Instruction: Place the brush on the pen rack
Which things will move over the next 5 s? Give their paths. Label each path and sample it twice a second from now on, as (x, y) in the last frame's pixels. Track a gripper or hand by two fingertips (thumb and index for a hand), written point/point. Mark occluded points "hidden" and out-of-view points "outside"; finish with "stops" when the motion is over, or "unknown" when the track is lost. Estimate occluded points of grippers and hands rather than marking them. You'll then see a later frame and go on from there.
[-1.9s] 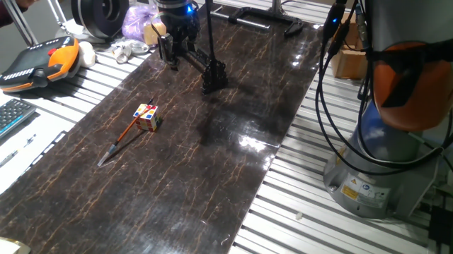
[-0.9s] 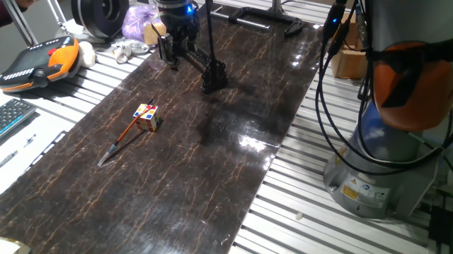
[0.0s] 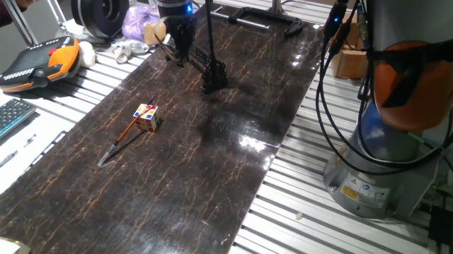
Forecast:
human hand: outside outside outside outside (35, 1)/(38, 2) (33, 1)/(37, 3) (32, 2)/(35, 4) (32, 4)/(36, 6) (33, 7)/(37, 9) (33, 8)/(37, 11) (32, 10)/(36, 13)
gripper: (181, 65)/(186, 60) (184, 66)/(184, 66) (183, 67)/(183, 67) (183, 67)/(183, 67) (181, 70)/(181, 70) (175, 70)/(175, 70) (170, 79)/(170, 79) (164, 87)/(164, 87) (162, 92)/(162, 92) (161, 96)/(161, 96) (156, 102)/(156, 102)

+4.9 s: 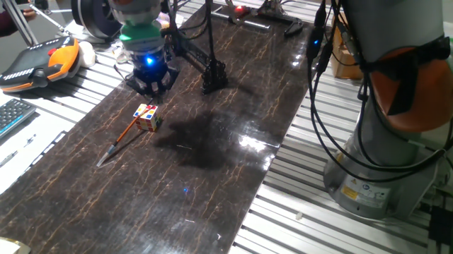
human hand: (32, 10)/(36, 13) (32, 11)/(36, 14) (34, 8)/(38, 10) (37, 1)/(41, 3) (38, 1)/(42, 2) (37, 1)/(42, 3) (36, 2)/(40, 5) (34, 4)/(39, 7) (36, 4)/(40, 7) (40, 3)/(45, 6) (43, 2)/(48, 5)
gripper: (157, 101)/(157, 101) (155, 104)/(155, 104) (156, 104)/(156, 104) (156, 104)/(156, 104) (155, 102)/(155, 102) (145, 109)/(145, 109) (136, 116)/(136, 116) (130, 121)/(130, 121) stops

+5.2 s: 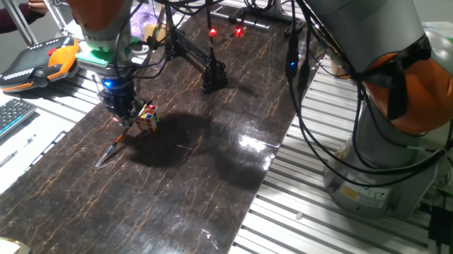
orange-handled paint brush: (125, 133) (125, 133) (125, 133) (125, 133) (125, 133) (124, 134) (122, 134) (123, 131) (123, 121) (124, 110) (126, 102)
gripper: (124, 124)/(126, 125) (115, 123)/(127, 129) (114, 125)/(129, 132) (117, 128)/(130, 136) (119, 130)/(129, 136) (121, 132)/(128, 136) (124, 134)/(125, 134) (124, 127)/(126, 128) (124, 112)/(126, 113) (126, 101)/(127, 101) (131, 93)/(132, 94)

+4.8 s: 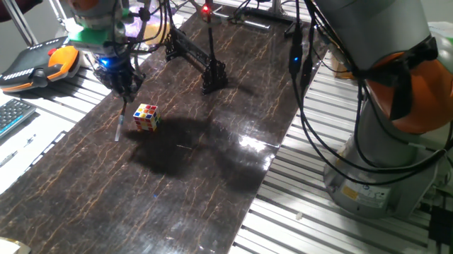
orange-handled paint brush: (125, 104) (129, 100) (131, 97) (132, 96) (133, 95) (137, 85) (144, 74) (149, 65) (155, 57) (157, 53) (157, 52)
gripper: (127, 99)/(129, 99) (133, 91)/(134, 91) (133, 91)/(135, 91) (133, 91)/(135, 91) (133, 90)/(135, 90) (139, 80)/(141, 80) (145, 67)/(147, 67) (151, 54)/(153, 54) (157, 50)/(159, 50) (159, 48)/(160, 48) (159, 46)/(160, 46)

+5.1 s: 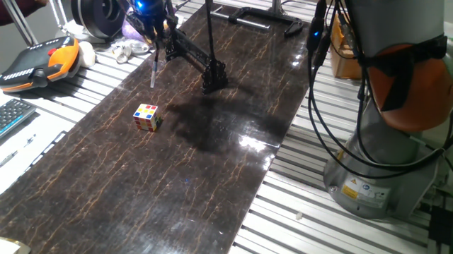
orange-handled paint brush: (157, 52) (158, 50) (160, 48) (161, 46) (161, 41) (161, 36) (164, 36) stops
gripper: (159, 46)/(161, 46) (159, 46)/(161, 46) (162, 45)/(164, 45) (163, 39)/(165, 40) (163, 33)/(165, 33) (163, 28)/(165, 29) (165, 28)/(167, 28) (166, 30)/(168, 30) stops

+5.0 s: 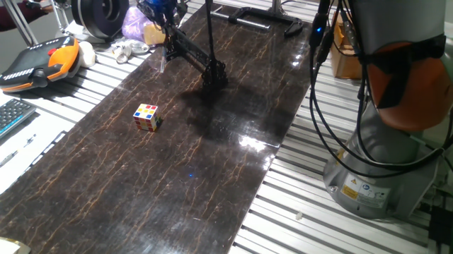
orange-handled paint brush: (166, 37) (168, 37) (170, 37) (171, 38) (172, 38) (175, 36) (185, 33) (194, 31) (193, 31) (190, 32) (185, 33)
gripper: (168, 32)/(170, 32) (170, 31)/(171, 31) (170, 31)/(172, 32) (171, 33)/(173, 33) (171, 33)/(177, 34) (171, 32)/(178, 33) (167, 25)/(168, 25) (165, 26)/(165, 26) (162, 32)/(162, 32) (163, 40)/(163, 40) (166, 48)/(166, 48)

